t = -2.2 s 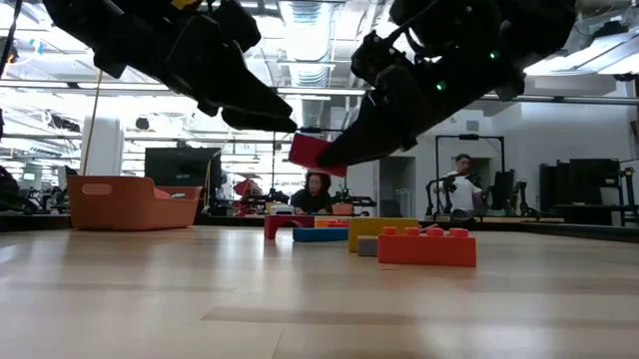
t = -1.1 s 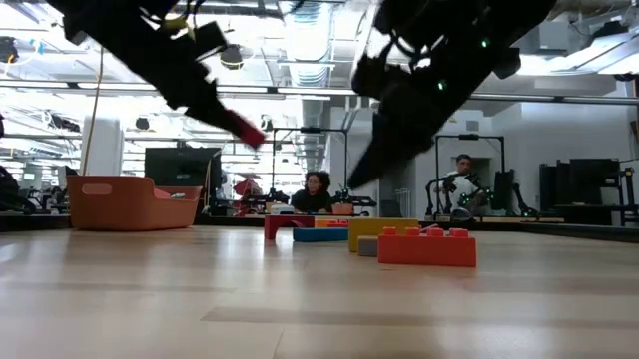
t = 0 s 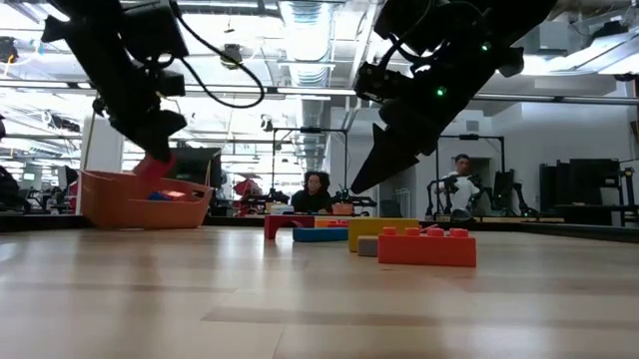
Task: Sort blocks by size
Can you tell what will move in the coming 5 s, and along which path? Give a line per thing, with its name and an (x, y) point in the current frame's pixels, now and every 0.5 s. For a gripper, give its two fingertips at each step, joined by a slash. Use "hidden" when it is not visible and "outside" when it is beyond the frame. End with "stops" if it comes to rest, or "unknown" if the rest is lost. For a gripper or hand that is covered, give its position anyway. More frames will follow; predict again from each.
red rectangular block: (154, 167) (144, 179) (169, 187) hidden hidden hidden hidden hidden hidden hidden hidden
robot's left gripper: (159, 152)/(168, 158) (131, 176)/(140, 184) (150, 204)/(161, 207) (170, 194)/(180, 195) (228, 165)/(231, 161) (281, 202)/(285, 209) (282, 225)/(288, 234) (292, 227)/(292, 228) (230, 145)/(230, 146) (139, 161)/(141, 165) (209, 160)/(214, 164)
robot's right gripper: (354, 190)/(359, 188) (344, 180)/(350, 179) (337, 172)/(342, 171) (338, 172)/(342, 171) (345, 178)/(349, 176) (394, 179)/(398, 178) (388, 171)/(392, 171) (385, 169)/(389, 169) (382, 165)/(386, 165) (374, 156)/(378, 157) (370, 165)/(376, 164)

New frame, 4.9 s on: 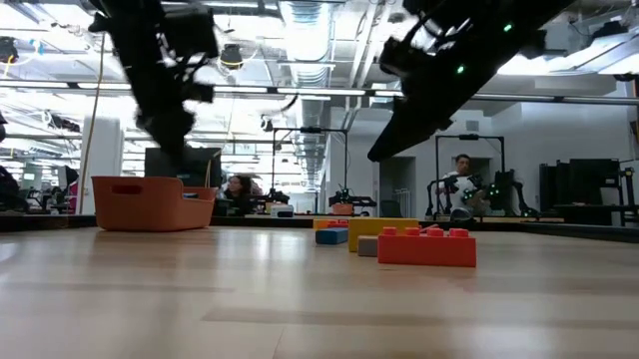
small orange block: (326, 225) (326, 225) (326, 225) (328, 224) (313, 192) (333, 129) (349, 92) (357, 81) (396, 79) (539, 62) hidden
robot's left gripper: (176, 161)/(181, 169) (292, 190)/(296, 196) (316, 214)/(323, 221) (328, 232)/(332, 238) (314, 201)/(314, 201) (342, 137)/(337, 127) (361, 107)/(356, 95) (367, 92)/(361, 77) (340, 102)/(330, 75) (312, 146)/(300, 130) (310, 157)/(298, 145)
robot's right gripper: (370, 160)/(375, 160) (362, 146)/(372, 150) (364, 139)/(374, 142) (364, 138)/(373, 141) (374, 133)/(369, 120) (358, 111)/(352, 89) (358, 109)/(350, 85) (334, 104)/(331, 88) (353, 105)/(350, 97) outside/(636, 87) outside

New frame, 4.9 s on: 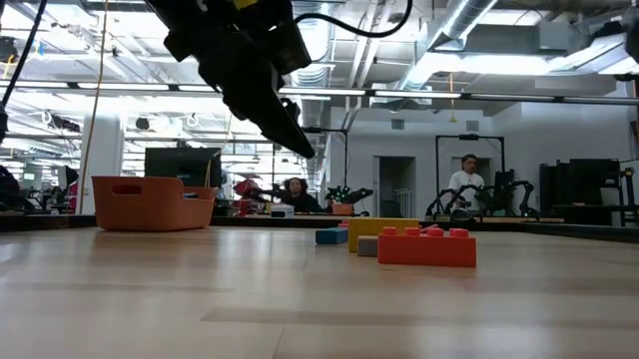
red studded brick: (426, 248) (426, 248) (426, 248) (433, 244) (429, 242) (428, 234) (441, 194) (446, 144) (445, 128) (398, 149) (287, 162)
robot's left gripper: (310, 157)/(298, 144) (314, 153)/(296, 138) (380, 175)/(366, 167) (416, 235)/(411, 241) (409, 247)/(407, 260) (405, 242)/(409, 251) (414, 190)/(417, 193) (421, 135)/(425, 134) (421, 135)/(426, 134) (397, 150)/(400, 150) (251, 147)/(251, 152)
robot's right gripper: outside outside (547, 90)/(547, 104) (537, 91)/(538, 103) (537, 91)/(537, 103) (513, 86)/(514, 101) (507, 96)/(500, 114) (495, 141)/(486, 147) (449, 142)/(442, 145) (490, 162)/(483, 160) (506, 165)/(503, 159)

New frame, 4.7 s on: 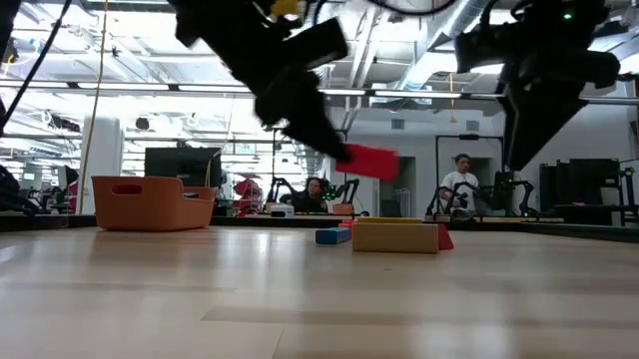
red studded brick: (366, 162) (233, 163) (154, 164) hidden hidden hidden hidden hidden hidden hidden hidden
yellow rectangular block: (388, 232) (388, 232) (388, 232) (388, 232) (387, 232) (386, 232) (387, 232) (371, 198) (349, 129) (325, 72) (290, 30)
robot's left gripper: (350, 159)/(351, 161) (182, 152)/(182, 158) (135, 150)/(137, 160) (180, 127)/(188, 139) (259, 134)/(266, 139) (263, 134)/(270, 139) (263, 133)/(269, 140) (272, 139)/(269, 141) (285, 121)/(280, 117) (288, 108)/(283, 101) (298, 78)/(294, 61)
robot's right gripper: (514, 169)/(507, 163) (497, 161)/(496, 155) (472, 156)/(475, 150) (398, 146)/(399, 152) (367, 189)/(373, 190) (360, 221)/(368, 217) (375, 241)/(382, 233) (361, 210)/(368, 206) (343, 132)/(349, 134) (311, 77)/(318, 87) (275, 23)/(282, 37)

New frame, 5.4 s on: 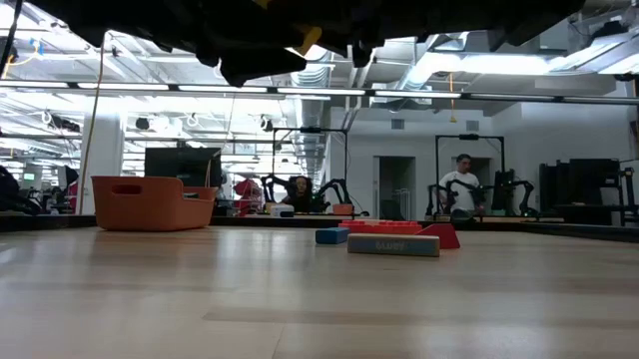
yellow rectangular block: (286, 20) (288, 22) (283, 32) (240, 75) (190, 143) hidden hidden hidden hidden hidden hidden
wooden block with blue label: (393, 245) (393, 245) (393, 245) (393, 245) (393, 245) (393, 245) (393, 245) (376, 201) (351, 142) (337, 103) (335, 103)
robot's left gripper: (306, 63)/(304, 42) (321, 56)/(323, 38) (319, 60)/(320, 49) (252, 117)/(258, 116) (172, 157)/(181, 164) (166, 154)/(180, 166) (201, 135)/(213, 144) (216, 132)/(224, 138) (259, 99)/(248, 106) (303, 93)/(288, 129) (318, 83)/(304, 126)
robot's right gripper: (273, 11)/(280, 27) (273, 10)/(280, 28) (286, 17)/(294, 42) (354, 114)/(358, 127) (351, 191)/(358, 195) (351, 180)/(357, 185) (375, 220)/(381, 218) (378, 255)/(381, 250) (338, 138)/(340, 149) (319, 89)/(319, 111) (317, 88)/(318, 111)

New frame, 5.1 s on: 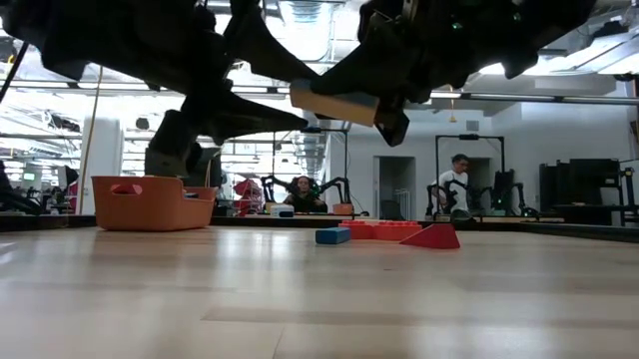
wooden block with blue label: (334, 103) (334, 107) (267, 108) (228, 127) (193, 150) (161, 172) hidden hidden hidden hidden hidden
red triangular block: (434, 237) (434, 237) (434, 237) (434, 237) (434, 237) (434, 235) (429, 202) (424, 168) (418, 140) (410, 127) (403, 115)
robot's left gripper: (321, 88)/(308, 124) (321, 104)/(318, 112) (270, 99)/(269, 104) (168, 135)/(170, 138) (160, 149)/(165, 155) (158, 147)/(169, 159) (161, 146)/(171, 158) (192, 146)/(198, 153) (247, 104)/(238, 106) (300, 83)/(286, 106) (301, 72)/(285, 97)
robot's right gripper: (316, 90)/(317, 112) (316, 87)/(317, 113) (370, 122)/(373, 144) (379, 156)/(388, 164) (378, 154)/(389, 163) (417, 214)/(438, 219) (417, 243)/(436, 241) (435, 248)/(445, 245) (396, 101)/(398, 117) (310, 83)/(313, 106) (297, 72)/(298, 100)

